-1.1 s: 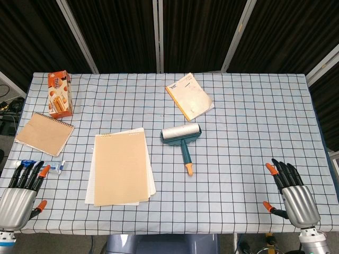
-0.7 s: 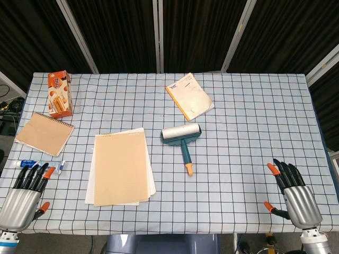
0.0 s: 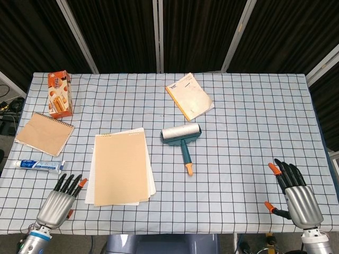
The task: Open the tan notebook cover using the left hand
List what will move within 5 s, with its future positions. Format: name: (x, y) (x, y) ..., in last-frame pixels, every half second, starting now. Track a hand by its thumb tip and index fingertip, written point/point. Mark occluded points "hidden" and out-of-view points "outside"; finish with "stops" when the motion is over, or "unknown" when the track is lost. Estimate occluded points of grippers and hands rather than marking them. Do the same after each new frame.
large tan notebook: (121, 168) (121, 168) (121, 168) (121, 168) (121, 167) (122, 165) (123, 162) (124, 159) (126, 155) (124, 158) (121, 162)
left robot hand: (72, 211)/(86, 179) (86, 208)/(100, 178) (96, 206)/(112, 178) (101, 205)/(116, 179) (104, 204)/(118, 179) (103, 200)/(117, 178) (102, 197)/(115, 176) (103, 192)/(115, 172) (104, 184)/(114, 165) (104, 177)/(110, 168) (99, 177)/(104, 173)

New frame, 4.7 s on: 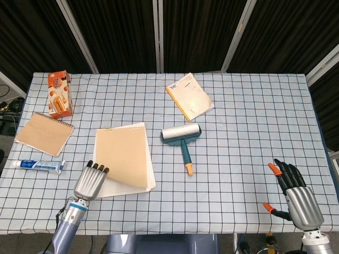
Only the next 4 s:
large tan notebook: (122, 161) (121, 163) (120, 168) (116, 167) (111, 164) (108, 156) (106, 146) (104, 136) (103, 131)
left robot hand: (103, 175)/(108, 171) (96, 178)/(101, 174) (96, 188)/(101, 185) (85, 169)/(90, 166) (79, 146)/(83, 139) (76, 124)/(81, 114) (72, 115)/(78, 97) (67, 113)/(73, 80) (67, 112)/(74, 62)

